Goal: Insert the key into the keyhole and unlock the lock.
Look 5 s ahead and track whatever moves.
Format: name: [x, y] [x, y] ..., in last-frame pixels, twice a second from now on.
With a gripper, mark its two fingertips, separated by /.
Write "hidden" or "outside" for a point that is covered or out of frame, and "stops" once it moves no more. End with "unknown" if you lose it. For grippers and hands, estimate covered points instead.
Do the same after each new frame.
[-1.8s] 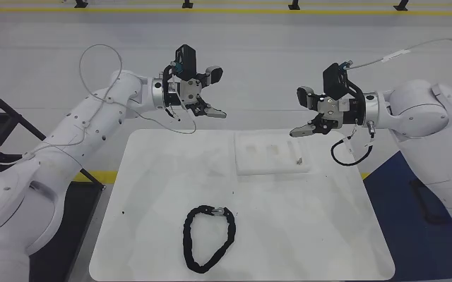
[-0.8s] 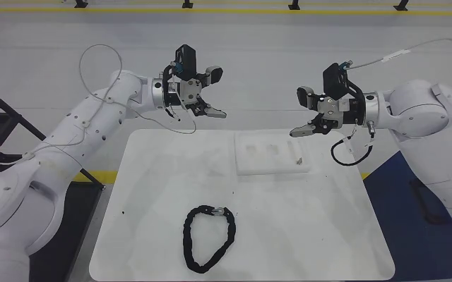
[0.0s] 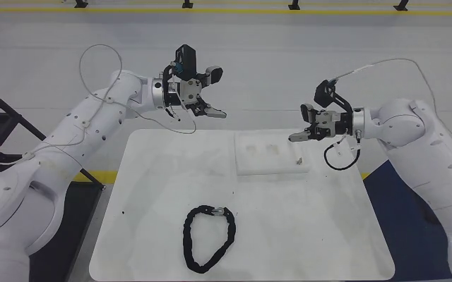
small silver key: [299, 161] [299, 161] [299, 161] [299, 161] [299, 161] [299, 161] [299, 161] [299, 161] [299, 158] [294, 148] [291, 149]
robot's right gripper: [290, 141]/[298, 112] [288, 147]/[307, 131] [283, 150]/[310, 151] [277, 154]/[304, 158] [276, 157]/[304, 160] [277, 161]/[307, 160] [288, 162]/[302, 162] [294, 164]/[300, 164] [298, 160]/[299, 160] [294, 148]/[294, 148] [291, 148]/[291, 148]

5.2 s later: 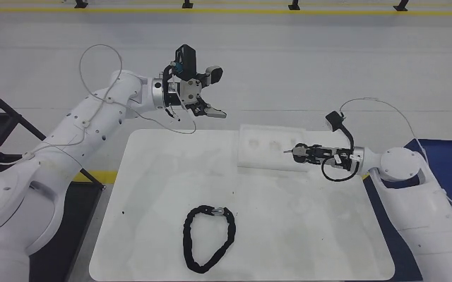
small silver key: [291, 151] [291, 150] [292, 150] [292, 150] [292, 150] [292, 150] [292, 150] [292, 150] [292, 150] [289, 153] [285, 168]
black chain lock: [209, 238] [209, 238] [209, 238] [209, 238] [209, 238] [209, 238] [209, 238] [209, 238] [209, 236] [215, 225] [236, 204]
robot's left gripper: [221, 71]/[225, 118] [222, 74]/[226, 120] [222, 130]/[222, 170] [219, 159]/[211, 198] [219, 159]/[210, 198] [217, 176]/[210, 216] [217, 188]/[210, 227] [218, 197]/[213, 225] [220, 206]/[219, 210] [228, 195]/[227, 199] [243, 185]/[242, 191]
robot's right gripper: [291, 151]/[291, 151] [292, 150]/[292, 151] [292, 150]/[292, 151] [292, 150]/[292, 151] [292, 150]/[292, 151] [292, 150]/[292, 151] [292, 150]/[292, 151] [292, 150]/[292, 151] [292, 150]/[292, 151] [289, 153]/[289, 153] [284, 167]/[285, 167]

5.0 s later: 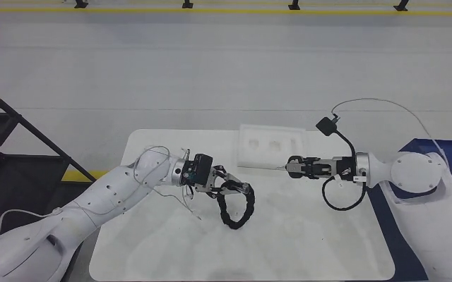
small silver key: [285, 168] [286, 170] [284, 176] [278, 184] [277, 186] [276, 188] [275, 188] [275, 188] [275, 188] [276, 187] [273, 189]
black chain lock: [236, 204] [239, 201] [243, 198] [249, 197] [251, 193] [251, 194] stops
robot's left gripper: [243, 185]/[242, 191] [249, 178]/[248, 185] [248, 176]/[248, 182] [257, 175]/[257, 181] [260, 183]/[260, 189] [259, 183]/[259, 189] [258, 182]/[259, 188] [258, 182]/[259, 188] [258, 182]/[259, 188] [258, 183]/[259, 187] [254, 183]/[254, 187]
robot's right gripper: [284, 167]/[285, 167] [287, 172]/[287, 171] [285, 172]/[285, 172] [276, 186]/[277, 186] stops

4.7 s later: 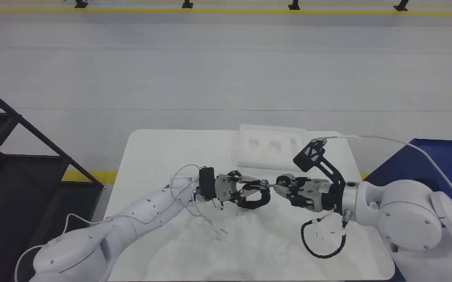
small silver key: [277, 185] [271, 192] [265, 199] [263, 204] [275, 191] [275, 185] [272, 183] stops
black chain lock: [254, 195] [254, 198] [254, 202] [262, 207] [256, 196] [254, 194] [253, 195] stops
robot's left gripper: [259, 182]/[260, 186] [252, 184]/[252, 188] [259, 190]/[259, 194] [262, 193]/[262, 197] [261, 183]/[261, 187] stops
robot's right gripper: [273, 187]/[274, 187] [274, 197]/[275, 197] [265, 205]/[265, 205] [260, 208]/[261, 207] [274, 193]/[274, 192] [269, 187]/[270, 187] [268, 183]/[268, 182] [267, 184]/[267, 183] [268, 183]/[268, 182] [266, 185]/[267, 184] [266, 187]/[267, 187]

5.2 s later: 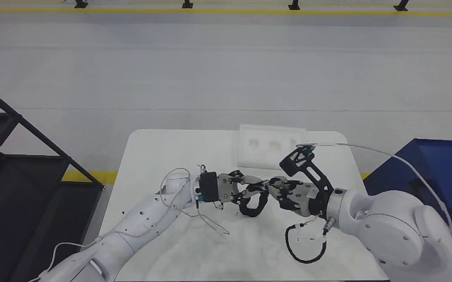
small silver key: [270, 185] [269, 179] [271, 177] [274, 178] [276, 183] [277, 187] [275, 190] [274, 192] [273, 193] [266, 190] [260, 186]
black chain lock: [254, 199] [249, 195] [245, 194] [248, 197] [250, 199] [251, 201] [251, 202] [250, 202] [249, 203] [247, 204] [246, 205]
robot's left gripper: [263, 183]/[263, 187] [258, 178]/[259, 182] [256, 175]/[257, 179] [261, 176]/[261, 179] [265, 176]/[266, 179] [267, 186]/[267, 190] [265, 187]/[265, 190] [264, 187]/[264, 190] [264, 185]/[263, 188] [263, 184]/[263, 188] [253, 181]/[253, 184]
robot's right gripper: [267, 188]/[267, 187] [258, 196]/[280, 176] [267, 215]/[291, 166] [264, 215]/[287, 164] [258, 218]/[279, 167] [278, 213]/[288, 161] [276, 187]/[277, 178] [272, 192]/[272, 191] [273, 201]/[275, 193] [270, 202]/[279, 183] [269, 208]/[288, 170]

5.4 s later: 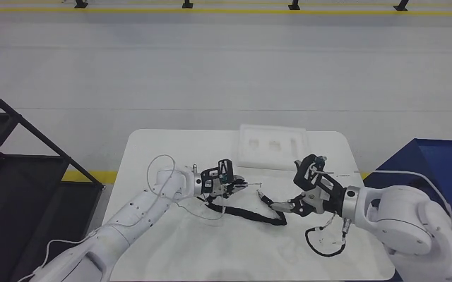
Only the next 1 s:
small silver key: [255, 184] [252, 193] [251, 195]
robot's left gripper: [244, 182]/[245, 185] [242, 177]/[244, 201] [235, 127]/[238, 170]
robot's right gripper: [271, 210]/[293, 167] [271, 209]/[292, 168] [276, 185]/[287, 144]

